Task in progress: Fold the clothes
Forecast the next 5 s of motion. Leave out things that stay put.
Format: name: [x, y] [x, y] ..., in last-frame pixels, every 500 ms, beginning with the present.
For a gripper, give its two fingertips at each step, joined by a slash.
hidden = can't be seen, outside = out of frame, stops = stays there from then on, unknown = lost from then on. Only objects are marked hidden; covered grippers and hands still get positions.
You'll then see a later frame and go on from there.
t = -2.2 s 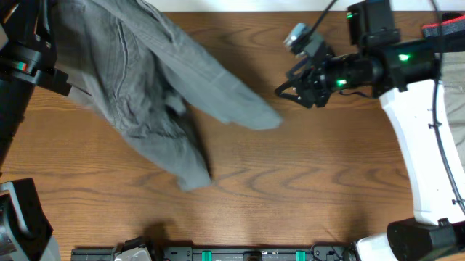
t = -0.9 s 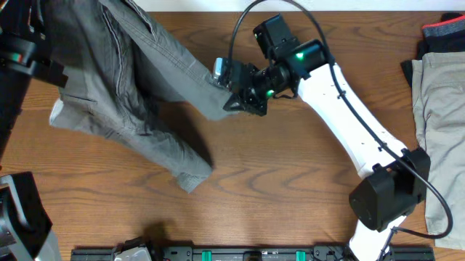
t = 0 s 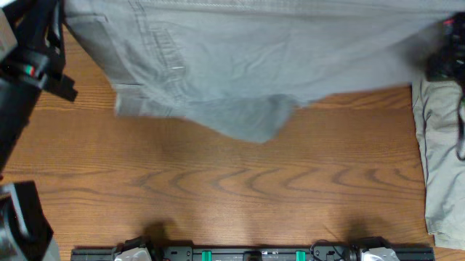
grey shorts: [240, 49] [243, 91] [249, 76] [240, 80] [228, 88] [224, 90] [225, 92] [228, 95] [230, 96] [230, 96] [235, 96]
robot's left gripper: outside [53, 29]/[55, 30] [54, 23]/[57, 25] outside [125, 2]/[125, 2] [132, 19]/[133, 19] [124, 20]/[126, 20] [125, 32]/[131, 31] [133, 69]/[142, 66] [153, 103]/[162, 100] [157, 112]/[167, 109]
robot's right gripper: outside outside outside outside outside [308, 13]/[308, 13] [314, 13]/[314, 13] [308, 18]/[329, 19] [313, 81]/[329, 84] [283, 129]/[294, 132] [299, 130]/[299, 130]

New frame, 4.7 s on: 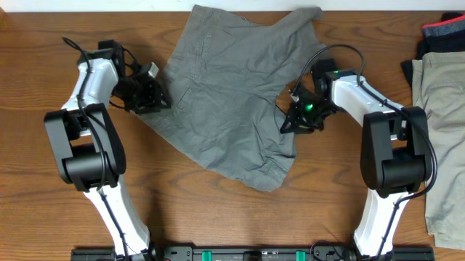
grey shorts: [230, 96] [239, 96] [248, 96] [255, 96] stops
robot's left gripper: [160, 109]/[169, 107] [156, 112]/[166, 110] [154, 113]/[164, 111] [156, 112]/[166, 110] [156, 112]/[166, 110] [156, 112]/[166, 110] [163, 109]/[172, 107] [173, 96]/[181, 94] [192, 94]/[201, 97] [191, 106]/[200, 109] [190, 106]/[200, 108]
robot's right gripper: [282, 131]/[285, 132] [317, 105]/[319, 106] [333, 105]/[352, 109] [333, 128]/[343, 134] [326, 123]/[326, 123] [309, 96]/[309, 96] [329, 95]/[342, 101] [325, 116]/[332, 119] [324, 130]/[330, 133] [337, 135]/[343, 138] [332, 133]/[335, 134]

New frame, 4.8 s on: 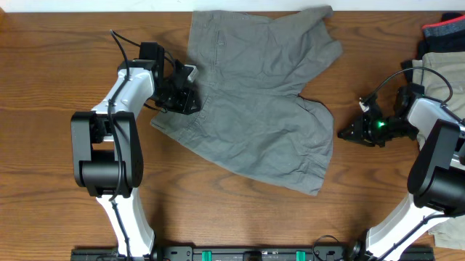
grey shorts: [254, 98] [254, 98] [258, 97] [271, 95] stops
robot's right gripper: [339, 135]/[343, 137] [327, 134]/[327, 134] [356, 114]/[356, 114] [370, 104]/[379, 106] [345, 108]/[356, 111] [361, 118]/[361, 118] [359, 98]/[374, 104] [348, 89]/[364, 96] [349, 104]/[358, 107] [323, 100]/[323, 100] [274, 107]/[274, 107]

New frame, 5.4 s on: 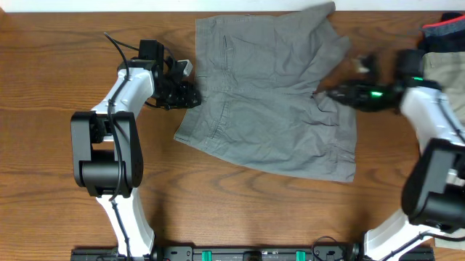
robot's right gripper: [328, 93]/[339, 97] [345, 113]/[354, 120] [333, 106]/[333, 106] [278, 115]/[278, 115] [262, 127]/[270, 125] [312, 98]/[321, 99] [293, 105]/[302, 103] [289, 107]/[291, 106] [327, 99]/[327, 99] [363, 109]/[363, 109] [382, 120]/[389, 124]

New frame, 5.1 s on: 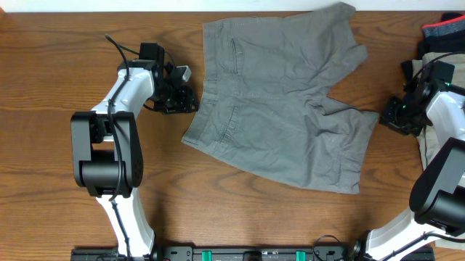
grey shorts: [281, 99] [281, 99] [281, 99] [292, 96] stops
robot's left gripper: [185, 109]/[198, 108] [185, 109]/[198, 108] [185, 109]/[198, 108] [185, 109]/[198, 108] [183, 112]/[196, 112] [173, 118]/[188, 116] [177, 127]/[192, 125] [190, 131]/[205, 129] [199, 152]/[209, 152] [175, 164]/[176, 164] [191, 148]/[206, 140]
robot's right gripper: [381, 122]/[387, 126] [362, 121]/[373, 127] [365, 120]/[371, 123] [384, 108]/[388, 111] [369, 134]/[377, 142] [369, 160]/[379, 170] [369, 178]/[374, 182] [386, 186]/[386, 186] stops

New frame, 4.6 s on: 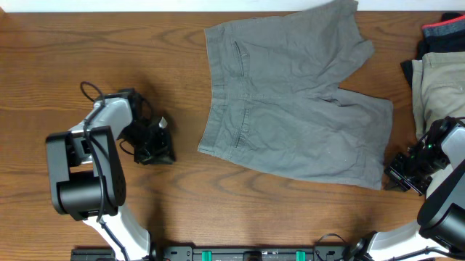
grey shorts: [295, 97] [295, 97] [282, 108] [258, 122] stops
robot's left gripper: [173, 162]/[175, 161] [197, 147]/[211, 140] [185, 164]/[186, 164] [151, 178]/[161, 172] [126, 132]/[147, 121] [128, 57]/[151, 50] [142, 48]/[163, 41] [148, 53]/[167, 46] [148, 55]/[167, 48] [148, 49]/[167, 42] [162, 50]/[176, 44]
robot's right gripper: [386, 188]/[386, 188] [387, 188]/[387, 188] [387, 186]/[387, 186] [384, 178]/[389, 182] [386, 100]/[392, 106] [363, 26]/[374, 31] [339, 31]/[346, 37] [322, 30]/[329, 36] [324, 23]/[324, 23] [321, 20]/[321, 20] [317, 20]/[317, 20]

